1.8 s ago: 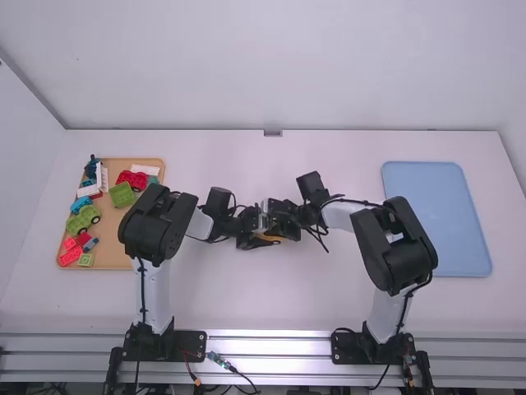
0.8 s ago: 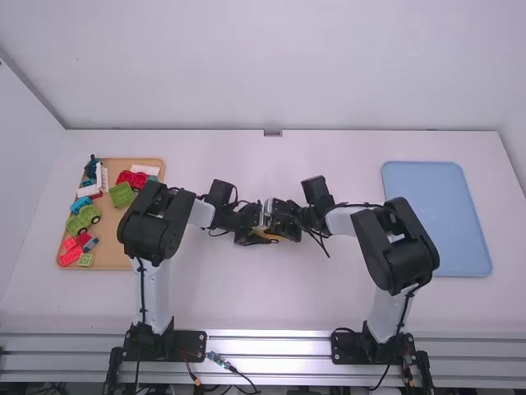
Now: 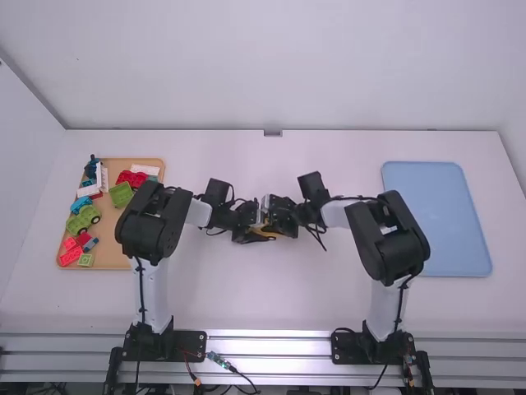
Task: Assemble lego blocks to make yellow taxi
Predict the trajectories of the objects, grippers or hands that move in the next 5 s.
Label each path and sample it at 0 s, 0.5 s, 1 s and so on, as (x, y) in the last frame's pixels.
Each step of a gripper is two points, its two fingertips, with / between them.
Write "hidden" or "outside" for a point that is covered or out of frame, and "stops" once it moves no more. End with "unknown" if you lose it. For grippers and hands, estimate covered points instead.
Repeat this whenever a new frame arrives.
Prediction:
robot's left gripper: (269, 221)/(268, 238) (269, 221)/(268, 238) (269, 221)/(268, 238) (269, 221)/(268, 238) (270, 221)/(269, 239) (270, 222)/(269, 239) (270, 222)/(269, 239) (270, 222)/(269, 239) (270, 223)/(269, 240) (272, 217)/(270, 245) (259, 211)/(259, 241)
robot's right gripper: (264, 228)/(264, 220) (263, 228)/(263, 220) (264, 228)/(264, 219) (264, 228)/(264, 219) (265, 230)/(266, 221) (266, 231)/(267, 219) (267, 231)/(269, 219) (269, 231)/(270, 216) (278, 231)/(281, 211) (285, 233)/(292, 204) (273, 239)/(280, 208)

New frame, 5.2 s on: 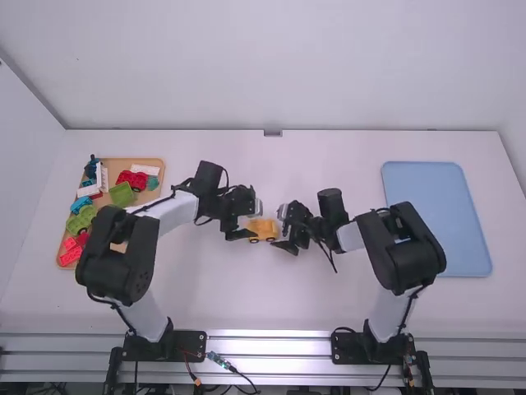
yellow wheeled car base: (262, 232) (259, 232) (266, 227) (316, 208) (367, 189) (398, 194) (413, 211) stops
yellow roof block: (260, 226) (256, 226) (263, 223) (314, 204) (366, 186) (399, 191) (416, 208) (417, 211) (417, 211) (417, 211) hidden
robot's left gripper: (256, 203)/(256, 234) (226, 193)/(230, 223) (224, 194)/(229, 224) (226, 193)/(231, 224) (227, 191)/(237, 219) (226, 190)/(238, 217) (226, 189)/(238, 216) (226, 187)/(239, 212) (219, 186)/(242, 199) (213, 183)/(240, 193) (181, 174)/(207, 176)
robot's right gripper: (272, 242)/(278, 212) (260, 239)/(262, 210) (251, 238)/(252, 221) (264, 233)/(266, 218) (342, 194)/(355, 182) (408, 198)/(427, 195) (403, 208)/(421, 208) (396, 212)/(426, 213) (387, 195)/(421, 195) (351, 188)/(385, 182) (357, 177)/(386, 176)

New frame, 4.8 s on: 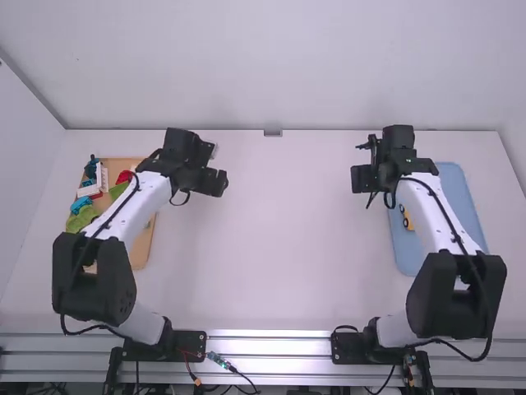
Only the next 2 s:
robot's left gripper: (199, 176)/(226, 183) (172, 173)/(194, 175) (171, 186)/(181, 186) (176, 221)/(176, 221) (179, 243)/(179, 243)
robot's right gripper: (355, 180)/(386, 176) (362, 176)/(386, 176) (374, 179)/(386, 179) (376, 214)/(376, 214) (371, 237)/(371, 237)

